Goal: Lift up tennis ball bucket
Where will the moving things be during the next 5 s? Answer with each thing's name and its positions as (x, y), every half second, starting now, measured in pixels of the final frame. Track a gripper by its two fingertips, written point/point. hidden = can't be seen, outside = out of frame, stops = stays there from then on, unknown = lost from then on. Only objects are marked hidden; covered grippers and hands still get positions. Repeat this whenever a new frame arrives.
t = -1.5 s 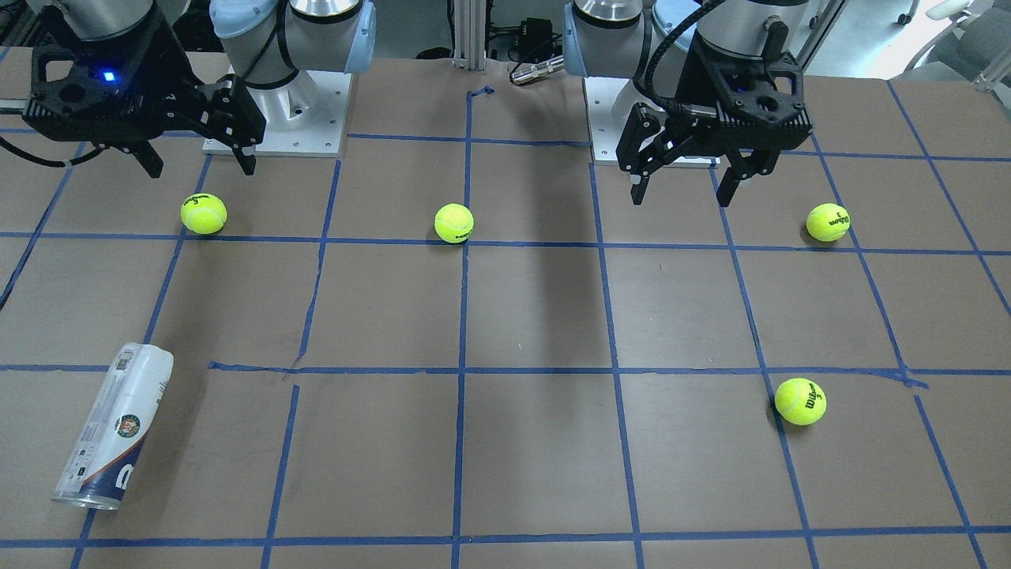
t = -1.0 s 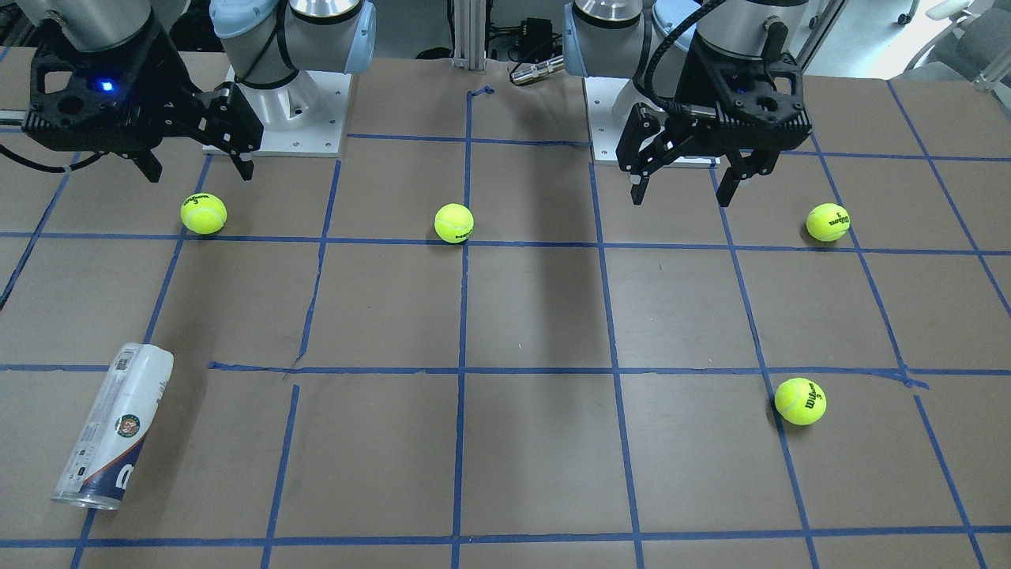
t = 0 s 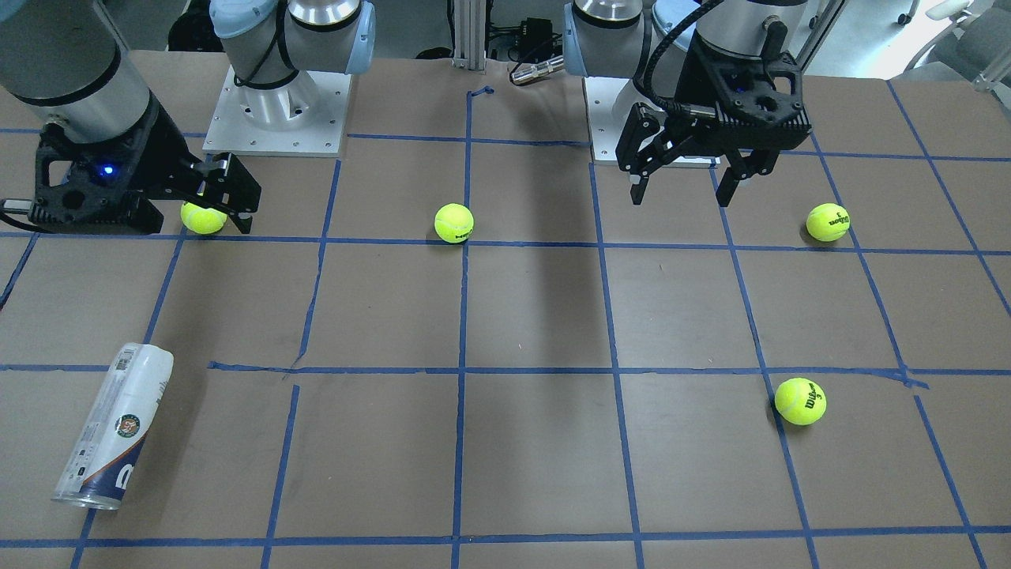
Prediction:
white and blue tennis ball can: (115, 425) (115, 425) (115, 425) (115, 425) (115, 425) (118, 424) (122, 422) (127, 420) (131, 410) (136, 401) (184, 392)
robot's right gripper: (245, 231)/(163, 230) (205, 298)/(119, 289) (180, 374)/(104, 354) (123, 452)/(57, 425) (113, 483)/(45, 463) (116, 495)/(45, 485) (134, 503)/(65, 501) (137, 497)/(73, 499) (133, 493)/(74, 497) (146, 481)/(87, 489) (220, 452)/(159, 477)

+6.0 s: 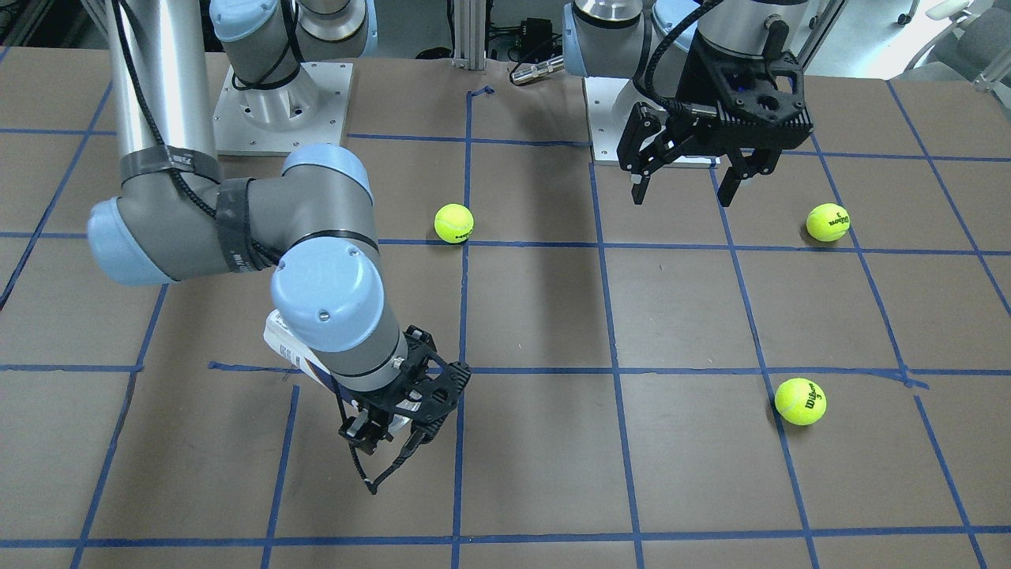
white and blue tennis ball can: (335, 376) (377, 370) (420, 365) (449, 363) (465, 366) (480, 368) stops
robot's left gripper: (718, 203)/(639, 201) (718, 203)/(640, 201) (719, 203)/(640, 201) (719, 203)/(640, 201) (719, 202)/(640, 201) (732, 194)/(653, 196) (710, 208)/(633, 205) (664, 232)/(594, 226) (628, 288)/(569, 282) (577, 348)/(528, 337) (557, 368)/(512, 358)
robot's right gripper: (419, 384)/(386, 433) (455, 374)/(438, 426) (502, 345)/(499, 394) (523, 343)/(529, 389) (534, 340)/(541, 386) (537, 333)/(543, 387) (521, 341)/(523, 400) (461, 352)/(445, 416) (364, 313)/(314, 372) (312, 259)/(234, 292) (263, 270)/(178, 288)

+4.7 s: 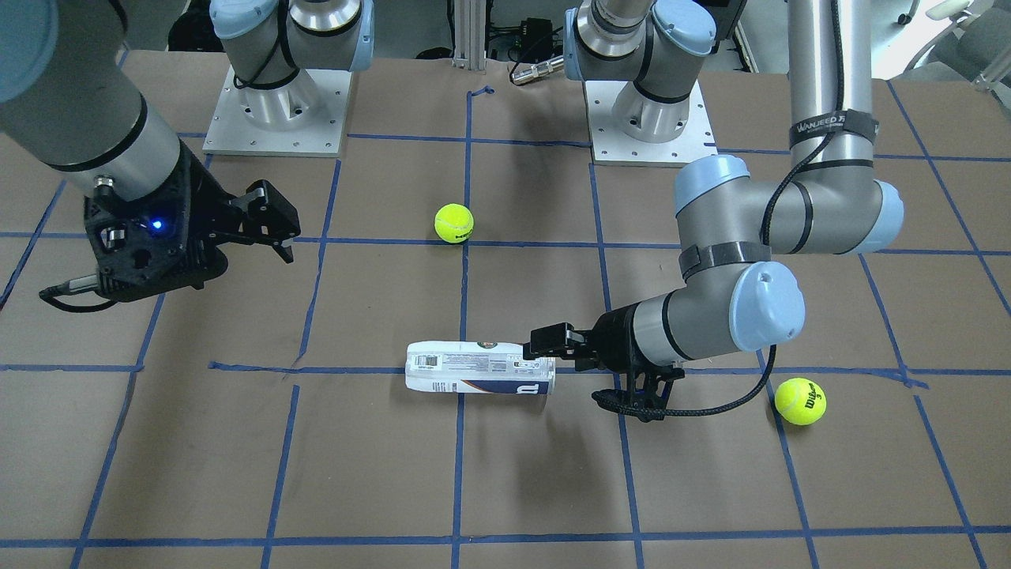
white and blue tennis ball can: (480, 368) (477, 368) (474, 368) (485, 371) (510, 376) (523, 384) (527, 395) (531, 405) stops
robot's left gripper: (572, 362)/(525, 352) (546, 369)/(505, 359) (527, 367)/(506, 362) (508, 366)/(502, 366) (505, 353)/(502, 352) (540, 364)/(536, 363) (524, 384)/(520, 383) (508, 385)/(504, 384) (523, 383)/(480, 373) (546, 331)/(468, 313) (604, 191)/(521, 176)
robot's right gripper: (288, 258)/(207, 282) (235, 284)/(143, 298) (209, 298)/(112, 309) (208, 287)/(113, 297) (210, 286)/(116, 295) (207, 277)/(112, 285) (211, 274)/(116, 283) stops

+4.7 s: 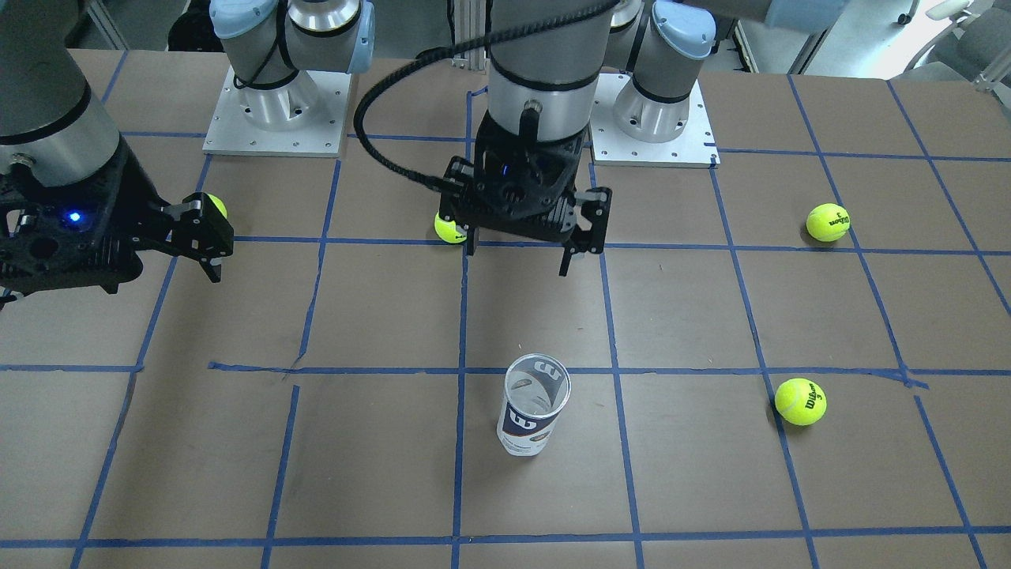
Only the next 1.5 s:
robot's left gripper: (560, 273)/(477, 255) (648, 158)/(565, 147) (726, 137)/(642, 130) (745, 131)/(663, 124)

